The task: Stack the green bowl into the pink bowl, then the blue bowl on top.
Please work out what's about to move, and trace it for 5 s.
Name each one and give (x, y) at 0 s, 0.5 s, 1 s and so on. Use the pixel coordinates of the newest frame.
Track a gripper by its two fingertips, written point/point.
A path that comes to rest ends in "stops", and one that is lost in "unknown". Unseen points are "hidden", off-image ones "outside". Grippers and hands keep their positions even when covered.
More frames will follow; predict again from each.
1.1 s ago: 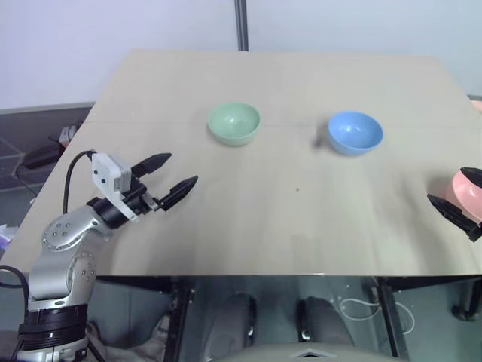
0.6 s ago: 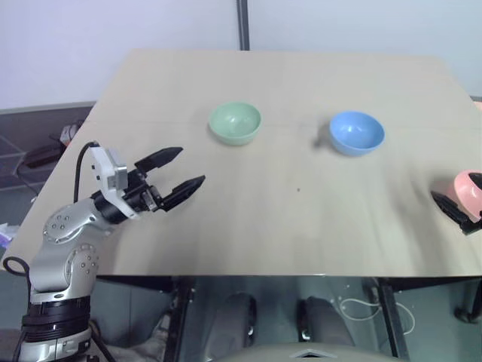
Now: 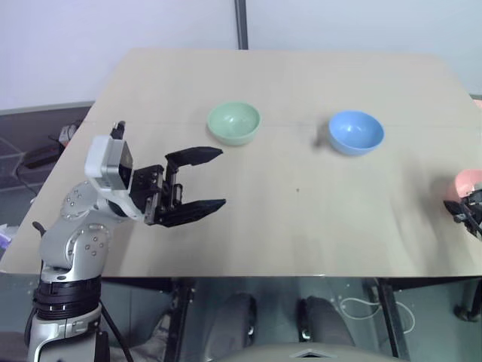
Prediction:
pink bowl: (477, 192) (432, 163) (348, 165) (310, 170) (314, 170) (318, 169) (317, 168) (315, 168) stops
green bowl: (234, 124) (228, 124) (228, 124) (228, 124) (234, 120) (239, 117) (266, 122) (288, 142) (310, 161) (314, 165) (314, 165)
blue bowl: (355, 133) (351, 131) (351, 131) (351, 131) (355, 130) (359, 129) (358, 129) (354, 129) (351, 128) (350, 128) (344, 126)
left gripper: (223, 152)/(226, 201) (227, 160)/(231, 207) (215, 155)/(227, 193) (205, 139)/(227, 170) (222, 136)/(233, 158) (238, 133)/(238, 146) (254, 130)/(255, 146) (258, 133)/(265, 159) (261, 135)/(274, 171) (243, 140)/(259, 177) (232, 145)/(248, 183)
right gripper: (443, 201)/(461, 199) (398, 179)/(416, 177) (322, 186)/(340, 169) (287, 183)/(308, 152) (305, 180)/(331, 151) (324, 176)/(354, 150) (340, 172)/(371, 145) (349, 169)/(377, 142) (357, 166)/(384, 139) (351, 160)/(369, 131) (337, 157)/(352, 132)

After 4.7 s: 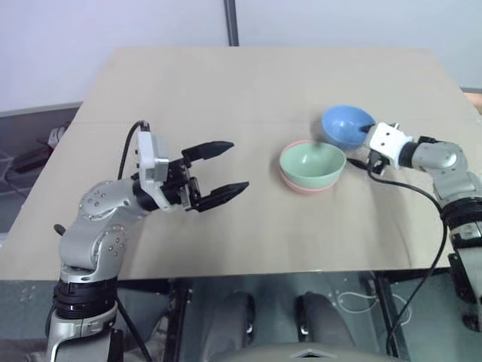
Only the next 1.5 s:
blue bowl: (350, 128) (340, 124) (329, 120) (316, 146)
right gripper: (346, 158)/(361, 128) (331, 156)/(346, 134) (317, 155)/(331, 141) (307, 172)/(316, 155)

